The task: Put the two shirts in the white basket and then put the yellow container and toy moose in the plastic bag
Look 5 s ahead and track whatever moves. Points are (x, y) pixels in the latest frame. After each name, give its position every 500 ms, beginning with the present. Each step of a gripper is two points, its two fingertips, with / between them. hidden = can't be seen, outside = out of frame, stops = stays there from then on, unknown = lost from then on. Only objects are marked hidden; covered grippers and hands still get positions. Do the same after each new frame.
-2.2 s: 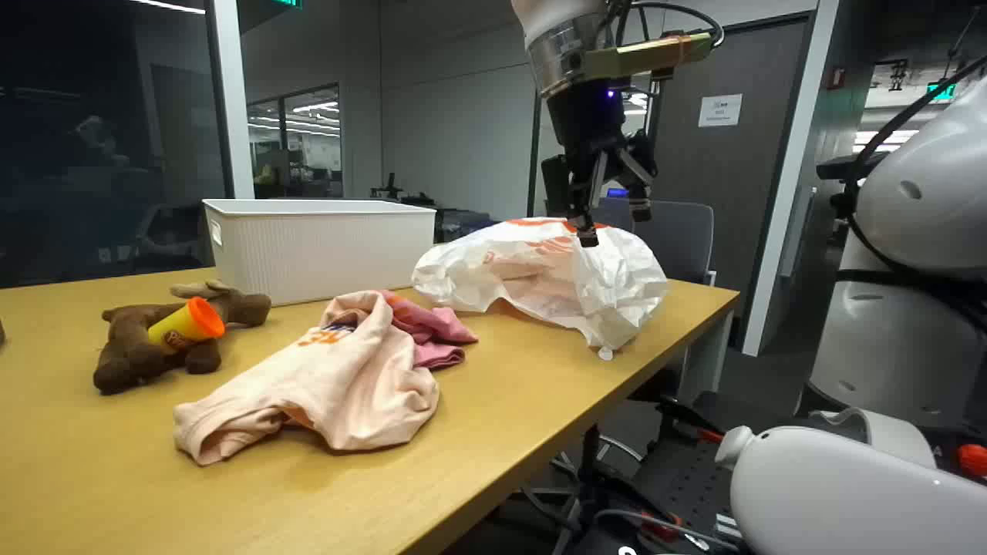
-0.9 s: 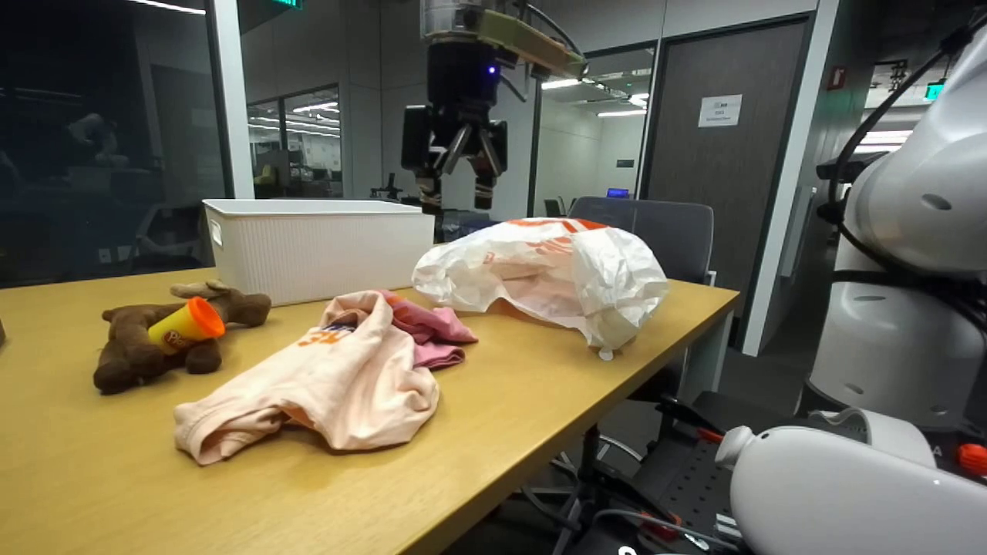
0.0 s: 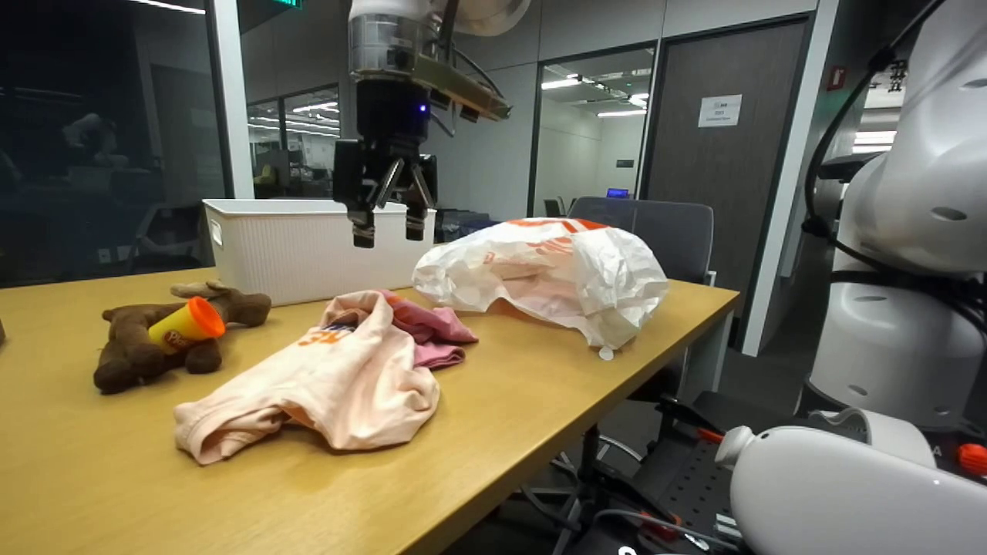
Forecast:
peach shirt: (316, 378) (316, 378) (315, 381) (313, 384) (307, 385) (313, 284) (317, 246) (321, 213) (323, 191) (319, 200) (314, 210)
dark pink shirt: (419, 330) (419, 330) (413, 333) (406, 336) (401, 335) (372, 220) (366, 189) (361, 164) (358, 145) hidden hidden
gripper: (414, 239)/(369, 246) (403, 289)/(362, 304) (399, 336)/(363, 349) (380, 344)/(364, 348) (372, 339)/(361, 342) (348, 214)/(337, 218) (337, 110)/(327, 115) (339, 96)/(331, 103) (342, 132)/(331, 144) (343, 115)/(314, 144) (301, 139)/(257, 162)

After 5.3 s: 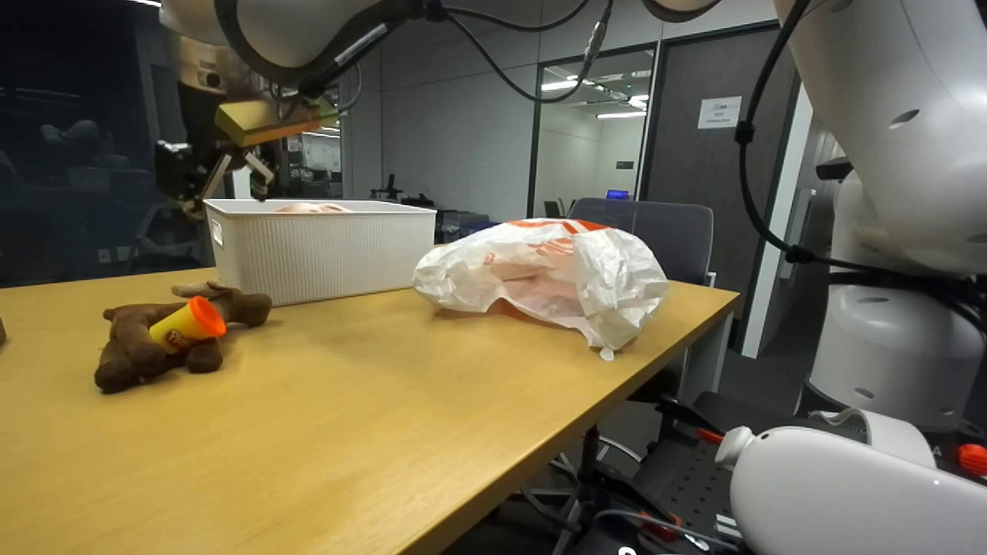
yellow container with orange lid: (187, 325) (190, 321) (190, 321) (192, 321) (199, 319) (210, 317) (256, 308) (341, 284) (430, 270) (503, 281) (548, 279)
brown toy moose: (176, 335) (177, 331) (177, 331) (178, 331) (183, 329) (191, 325) (221, 317) (273, 310) stops
gripper: (257, 196)/(200, 217) (237, 286)/(173, 304) (240, 312)/(184, 338) (228, 315)/(177, 347) (230, 311)/(199, 336) (236, 313)/(211, 332) (278, 309)/(253, 326) (367, 280)/(344, 295) (456, 261)/(432, 276) (525, 283)/(500, 299) (574, 283)/(551, 299)

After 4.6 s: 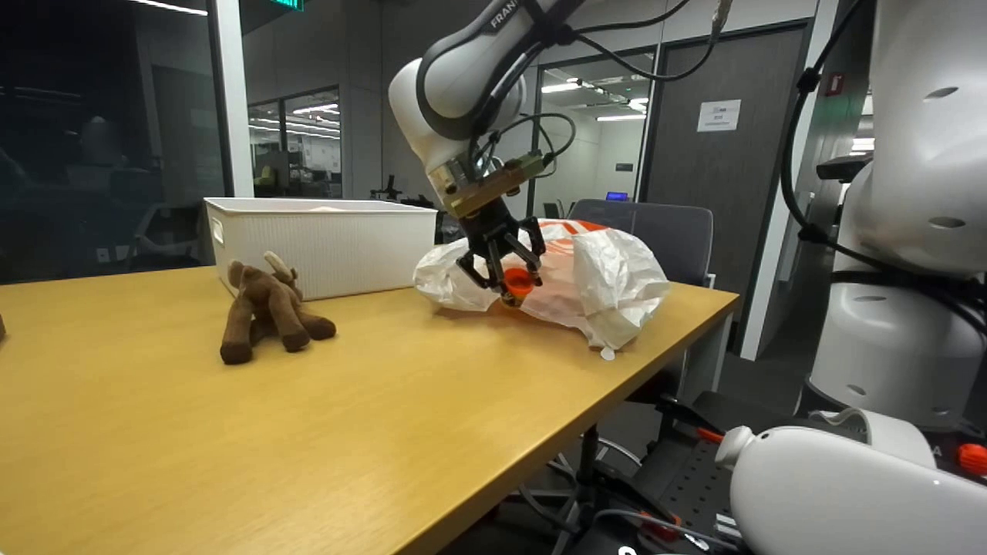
yellow container with orange lid: (517, 285) (556, 278) (562, 276) (568, 291) (571, 299) stops
brown toy moose: (271, 310) (270, 311) (270, 311) (270, 311) (270, 311) (270, 311) (270, 311) (273, 311) (276, 310) (304, 299) (385, 268)
white and orange plastic bag: (547, 279) (563, 273) (569, 272) (560, 274) stops
gripper: (537, 286)/(513, 302) (578, 281)/(555, 296) (581, 270)/(557, 284) (548, 270)/(504, 291) (486, 240)/(428, 258) (402, 257)/(341, 266) (311, 285)/(246, 287) (277, 320)/(221, 333) (253, 335)/(232, 341) (277, 296)/(266, 298) (374, 248)/(363, 248)

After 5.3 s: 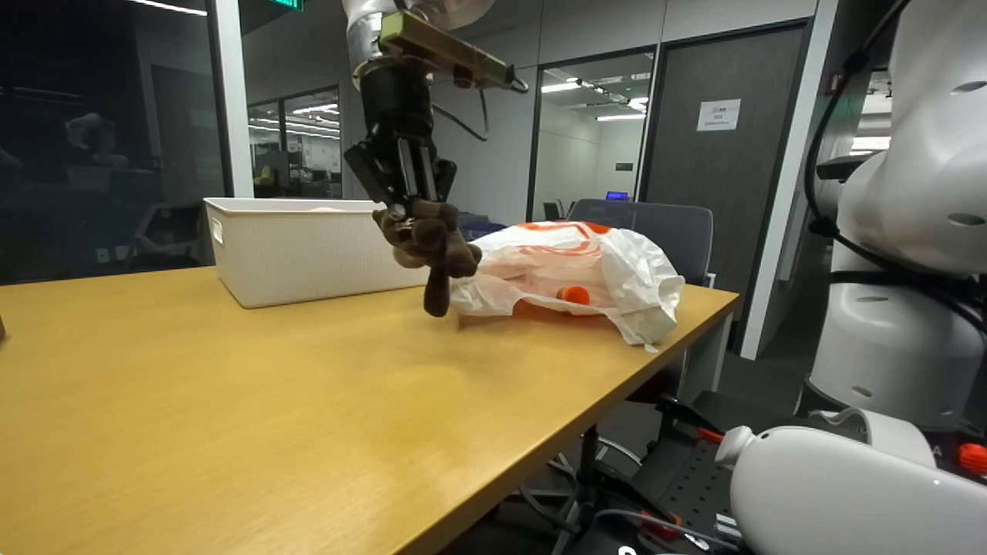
brown toy moose: (429, 251) (480, 260) (555, 291) (566, 295) (566, 287) (578, 275) (565, 265) (545, 251) (535, 244) (541, 249) (547, 255)
gripper: (425, 242)/(413, 242) (472, 248)/(458, 248) (535, 287)/(523, 288) (542, 299)/(532, 300) (535, 285)/(525, 285) (561, 278)/(552, 279) (536, 272)/(528, 272) (525, 249)/(517, 249) (516, 244)/(508, 243) (546, 252)/(534, 252) (541, 245)/(505, 244)

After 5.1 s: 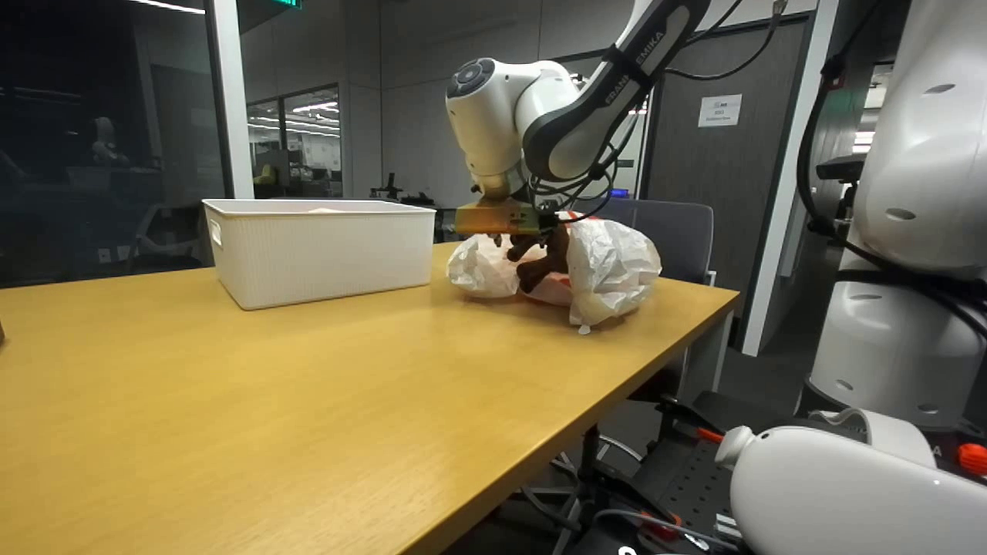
brown toy moose: (547, 256) (530, 264) (531, 261) (543, 257) (535, 277) (531, 288) (531, 288) (531, 288) (533, 288) stops
gripper: (540, 244)/(500, 243) (503, 247)/(459, 239) (520, 242)/(477, 239) (527, 240)/(483, 240) (506, 270)/(458, 263) (507, 288)/(457, 282) (522, 281)/(471, 283) (545, 260)/(499, 274) (549, 261)/(506, 277) (543, 272)/(511, 284) (529, 277)/(521, 280)

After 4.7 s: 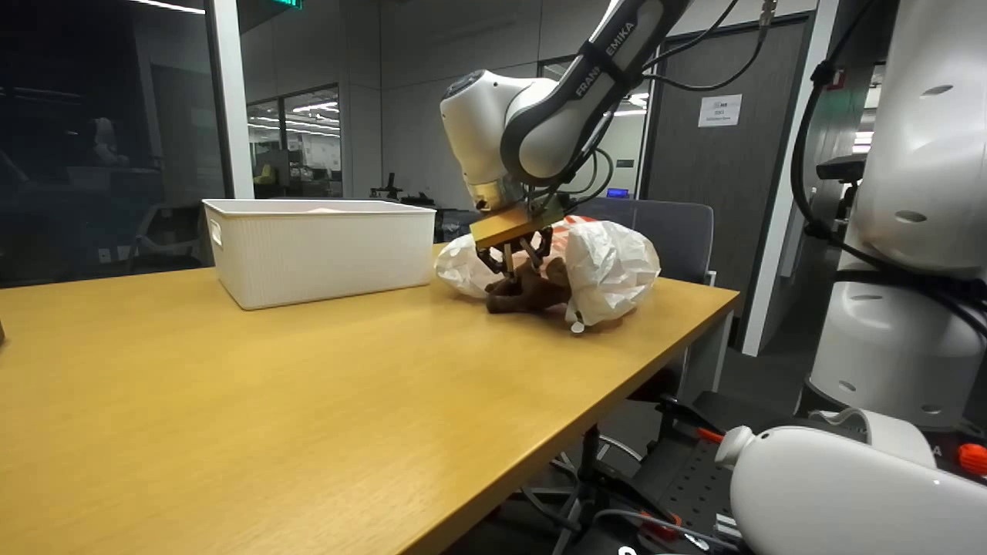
brown toy moose: (534, 287) (536, 276) (540, 265) (552, 258) (560, 267) (565, 270) (570, 274) stops
gripper: (536, 275)/(515, 282) (529, 274)/(525, 276) (537, 247)/(535, 248) (557, 233)/(555, 234) (564, 244)/(555, 250) (548, 247)/(515, 264) (495, 245)/(448, 251) (452, 268)/(405, 262) (455, 264)/(409, 265) (479, 259)/(436, 264) (479, 252)/(437, 258)

